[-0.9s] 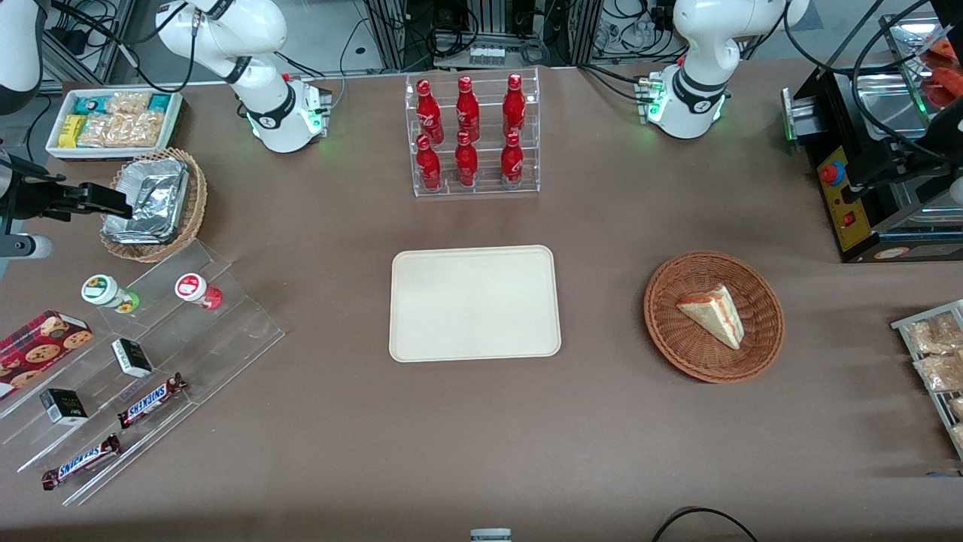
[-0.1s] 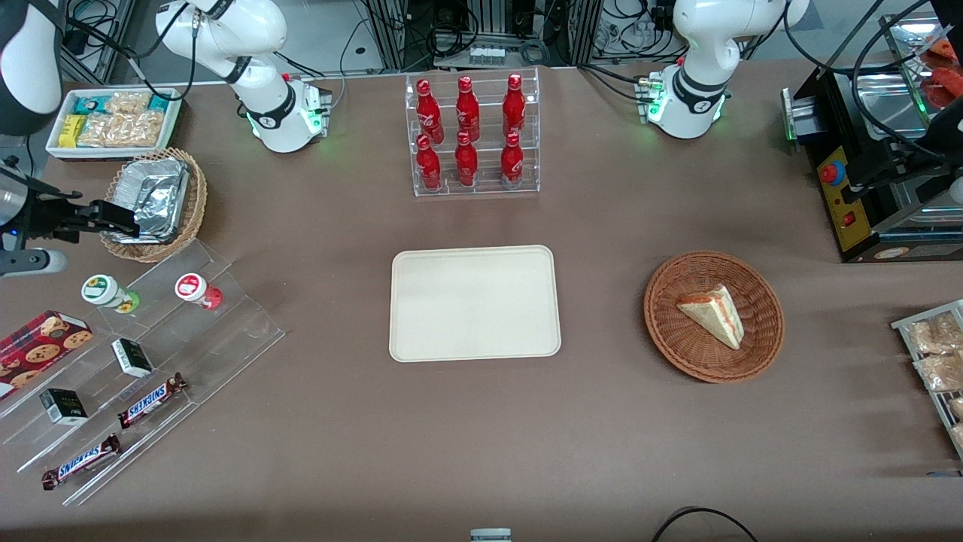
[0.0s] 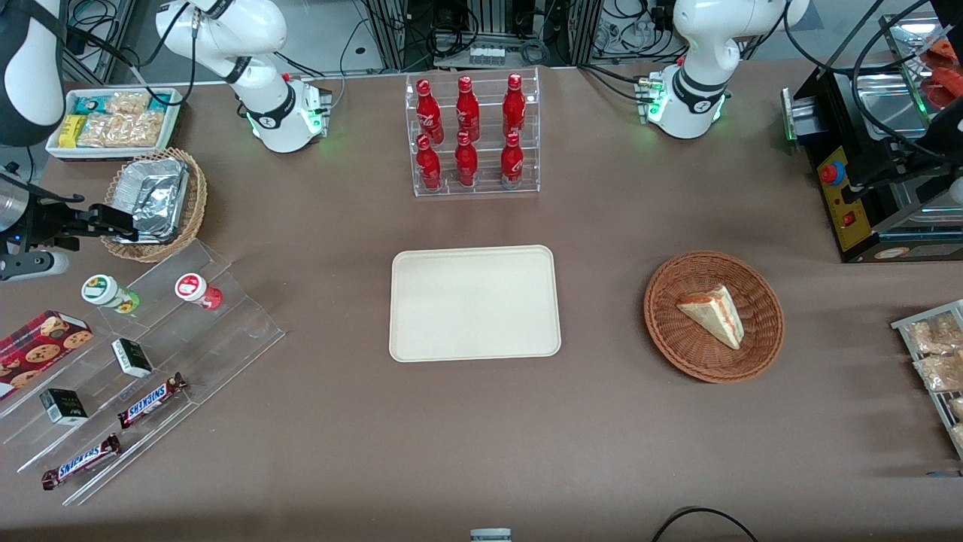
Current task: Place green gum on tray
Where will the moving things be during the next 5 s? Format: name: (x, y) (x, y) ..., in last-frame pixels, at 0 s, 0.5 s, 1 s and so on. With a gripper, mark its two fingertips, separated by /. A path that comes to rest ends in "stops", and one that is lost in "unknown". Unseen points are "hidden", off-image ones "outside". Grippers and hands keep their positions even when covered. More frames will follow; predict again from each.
green gum bottle with white lid: (110, 294) (110, 294) (110, 294) (110, 294) (110, 294) (110, 294) (110, 294) (111, 291) (141, 289) (187, 289) hidden
black robot gripper: (135, 236)/(131, 223) (123, 239)/(119, 225) (112, 244)/(109, 229) (113, 257)/(113, 242) (111, 271)/(115, 257) (109, 286)/(118, 272) (108, 294)/(119, 281) (108, 295)/(119, 280) (136, 296)/(148, 279) (216, 295)/(225, 278) (304, 292)/(311, 277)

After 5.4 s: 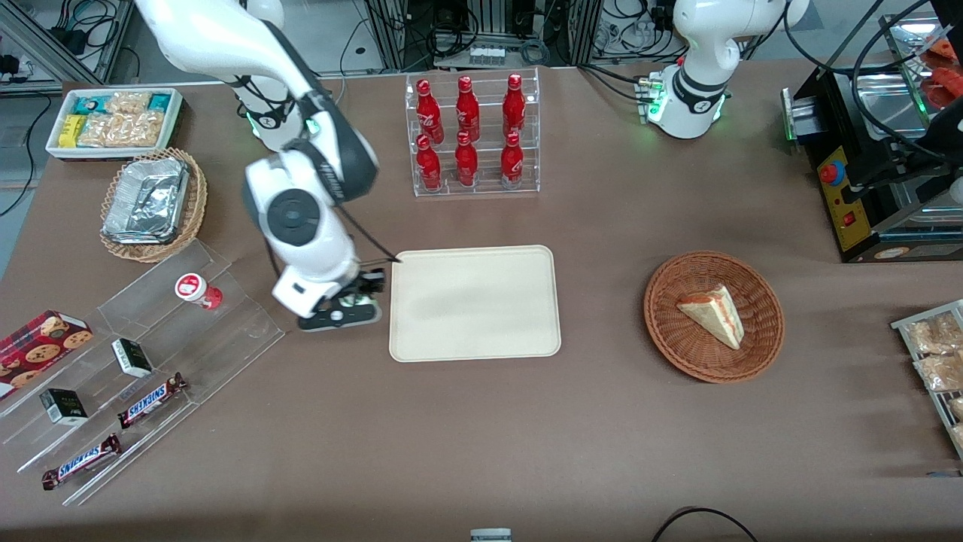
black robot gripper: (378, 289)/(382, 275) (431, 294)/(435, 280) (476, 297)/(481, 283) (483, 298)/(490, 284) (485, 299)/(493, 284) (476, 298)/(483, 282) (458, 296)/(464, 279) (441, 294)/(444, 277) (365, 293)/(366, 276) (287, 291)/(286, 275) (215, 285)/(212, 268)

